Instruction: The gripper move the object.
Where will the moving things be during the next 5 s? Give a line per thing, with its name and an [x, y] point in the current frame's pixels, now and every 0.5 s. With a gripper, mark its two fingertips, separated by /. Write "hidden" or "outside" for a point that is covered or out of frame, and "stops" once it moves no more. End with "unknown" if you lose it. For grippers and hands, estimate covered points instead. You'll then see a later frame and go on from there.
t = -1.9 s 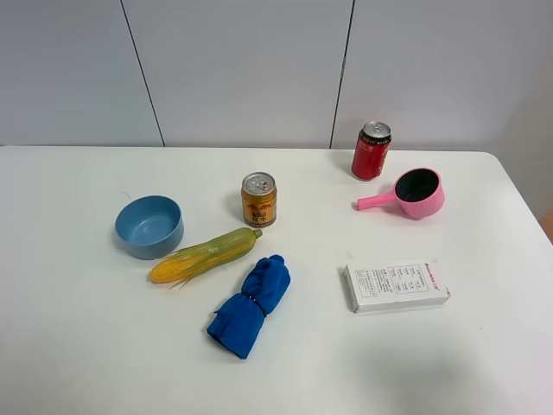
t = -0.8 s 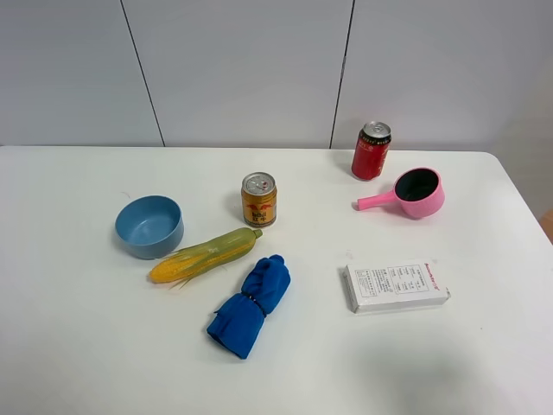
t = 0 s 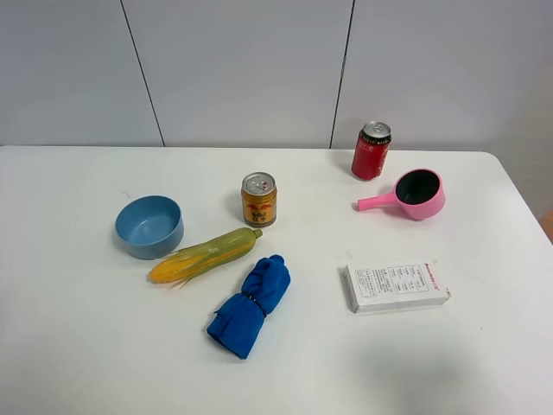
rolled blue cloth: [249, 306] [249, 306] [249, 306] [249, 306] [249, 306] [249, 306] [247, 302] [249, 303] [242, 300] [203, 205] [125, 195]
black robot gripper: outside [22, 182]/[22, 201] [116, 200]/[122, 228] [180, 233]/[198, 261] [225, 275]/[256, 299] [229, 289]/[270, 317] [231, 293]/[270, 320] [243, 297]/[260, 309] [237, 294]/[256, 304] [196, 198]/[215, 208] [119, 187]/[139, 194]

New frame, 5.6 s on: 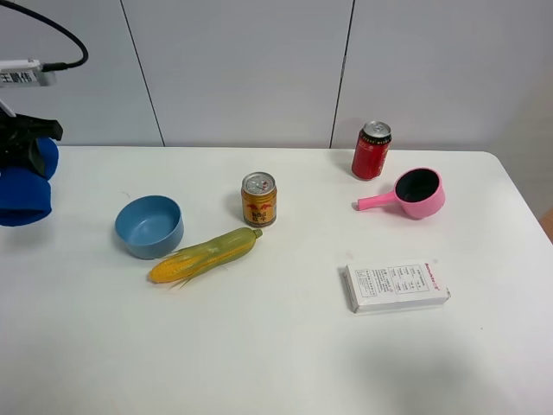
rolled blue cloth: [26, 182] [33, 207] [43, 205] [61, 202] [80, 208] [86, 209] stops
black robot gripper: [21, 173]/[42, 176] [27, 195]/[50, 200] [36, 192]/[57, 195] [53, 193]/[74, 195] [63, 202]/[93, 200] [59, 200]/[99, 196] [50, 188]/[93, 184] [29, 149]/[60, 149] [7, 111]/[27, 115] outside outside

